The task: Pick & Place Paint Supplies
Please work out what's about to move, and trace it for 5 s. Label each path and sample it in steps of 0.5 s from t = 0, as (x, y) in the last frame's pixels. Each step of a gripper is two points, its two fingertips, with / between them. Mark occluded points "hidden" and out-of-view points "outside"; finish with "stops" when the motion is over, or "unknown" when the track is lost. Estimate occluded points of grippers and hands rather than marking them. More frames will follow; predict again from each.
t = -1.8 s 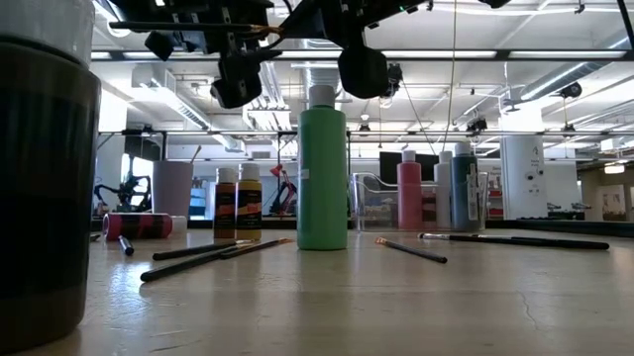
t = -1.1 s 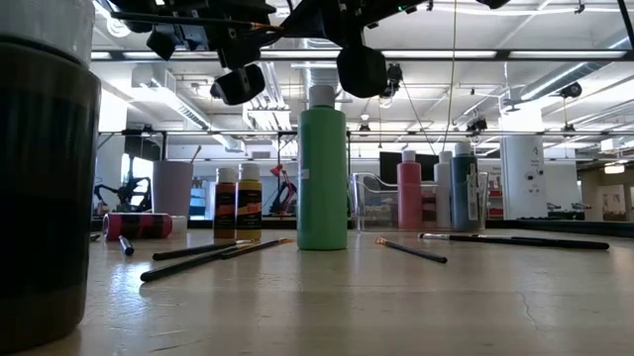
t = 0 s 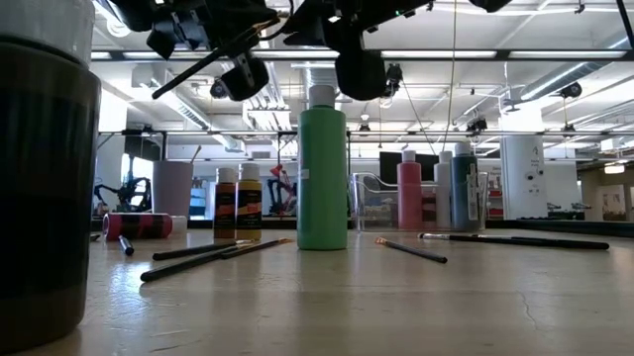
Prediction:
black paintbrush with orange bristles: (217, 55) (215, 43) (207, 5) (234, 32) (195, 56) (188, 68) (179, 95) (181, 124) (181, 142) (179, 162) (178, 177)
robot's left gripper: (275, 19)/(274, 18) outside outside outside (209, 23)/(209, 23) (202, 32)/(202, 32) (191, 59)/(191, 59) (191, 90)/(191, 90) (190, 107)/(190, 107) (187, 128)/(188, 128) (186, 143)/(186, 143)
robot's right gripper: (288, 39)/(287, 32) (329, 45)/(335, 26) (335, 64)/(334, 66) (361, 83)/(365, 85) (376, 87)/(380, 88) (378, 90)/(380, 91) stops

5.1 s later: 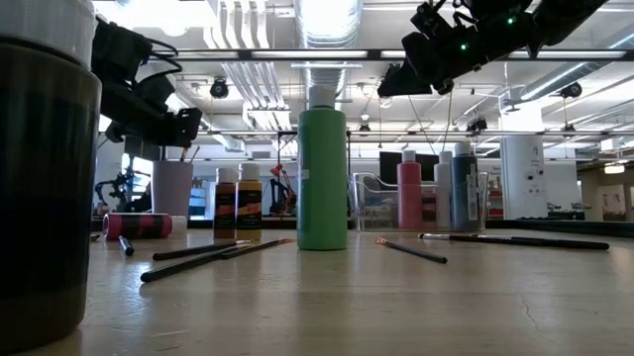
robot's left gripper: (186, 144)/(187, 144) (185, 148)/(191, 148) (217, 106)/(222, 103) (246, 45)/(245, 36) (251, 37)/(248, 27) (258, 97)/(258, 90) (254, 85)/(255, 79) (244, 80)/(244, 75) (225, 88)/(226, 84) (205, 106)/(206, 104) (205, 107)/(205, 105)
robot's right gripper: (378, 92)/(380, 93) (378, 92)/(381, 93) (377, 93)/(382, 94) (377, 93)/(382, 94) (378, 93)/(381, 94) (377, 95)/(381, 97) (353, 120)/(359, 125) (341, 142)/(346, 144) (324, 148)/(327, 151) (325, 168)/(327, 170) (329, 170)/(333, 173)

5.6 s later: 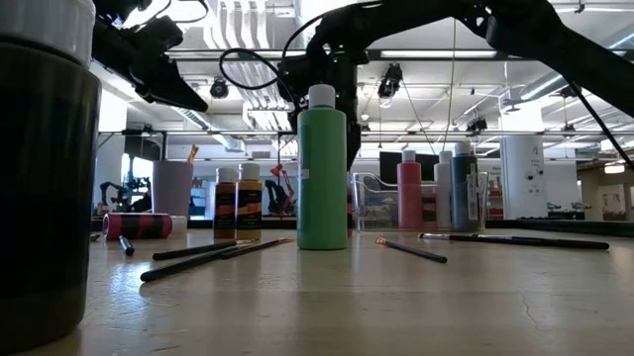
small red paint bottle: (342, 205) (343, 205) (343, 205) (339, 184) (341, 142) (355, 112) (368, 137) (373, 162) (378, 188) (381, 196) (383, 203)
robot's right gripper: (339, 179)/(343, 182) (342, 183)/(344, 185) (340, 181)/(341, 183) (335, 172)/(336, 174) (339, 116)/(340, 118) (362, 83)/(364, 84) (369, 129)/(370, 128) (375, 153)/(377, 152) (375, 170)/(376, 170) (383, 185)/(384, 184) (380, 186)/(381, 186)

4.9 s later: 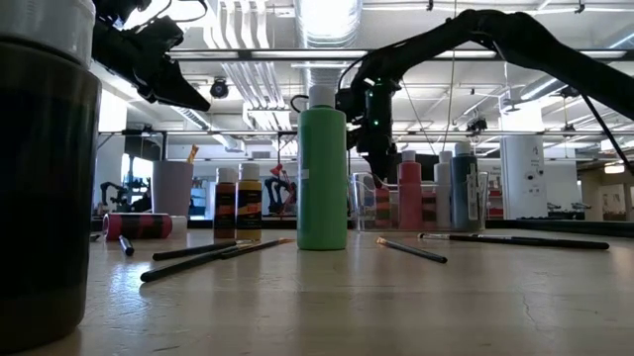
robot's right gripper: (379, 186)/(381, 185) (387, 191)/(389, 190) (390, 190)/(392, 187) (385, 175)/(388, 173) (386, 135)/(389, 134) (383, 78)/(384, 79) (393, 50)/(394, 51) (399, 99)/(402, 99) (408, 156)/(416, 156) (408, 189)/(418, 190) (406, 208)/(416, 208)

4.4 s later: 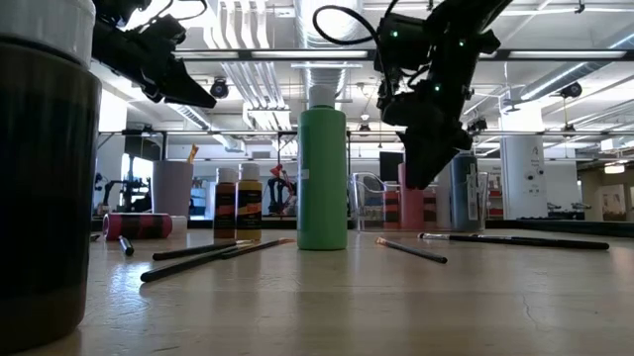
thin black paintbrush: (481, 238) (481, 238) (481, 238) (481, 238) (481, 238) (481, 238) (485, 238) (490, 238) (467, 210) (409, 129) (339, 72)
thick black paintbrush: (525, 241) (525, 241) (525, 241) (525, 241) (525, 241) (525, 241) (532, 240) (540, 238) (550, 236) (555, 235) (558, 234)
robot's left gripper: (212, 104)/(214, 101) (212, 104)/(213, 102) (212, 104)/(214, 102) (212, 104)/(214, 102) (212, 104)/(214, 102) (212, 105)/(214, 102) (212, 105)/(214, 102) (212, 105)/(214, 103) (212, 105)/(214, 103) (212, 105)/(214, 102) (229, 79)/(230, 74)
robot's right gripper: (410, 186)/(419, 187) (405, 204)/(415, 205) (406, 217)/(416, 218) (413, 225)/(424, 225) (414, 240)/(424, 239) (416, 240)/(422, 240) (423, 244)/(425, 244) (425, 240)/(425, 240) (407, 206)/(407, 206) (362, 99)/(362, 99) (309, 19)/(309, 20)

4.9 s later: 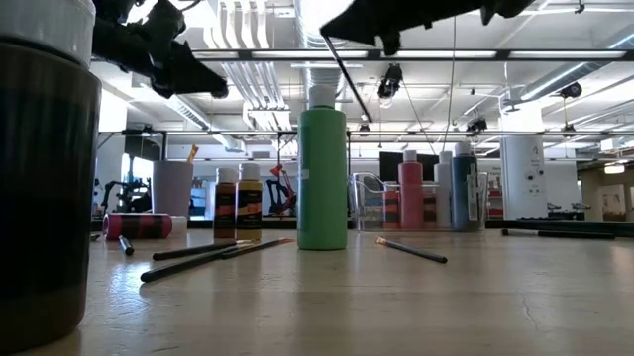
thin black paintbrush: (347, 77) (310, 53) (302, 42) (313, 40) (318, 41) (317, 43) (317, 44) (301, 52) (284, 60) (233, 79) (197, 101)
robot's left gripper: (223, 88)/(225, 84) (242, 51)/(239, 44) (260, 24)/(255, 16) (288, 16)/(284, 8) (291, 11)/(285, 3) (292, 4)/outside (292, 4)/(291, 4) (292, 7)/(291, 6) (268, 21)/(268, 20) (226, 46)/(226, 46) (199, 67)/(200, 67)
robot's right gripper: (321, 32)/(321, 32) outside outside outside outside outside outside outside (326, 7)/(329, 18) (364, 64)/(373, 69) (370, 87)/(378, 90)

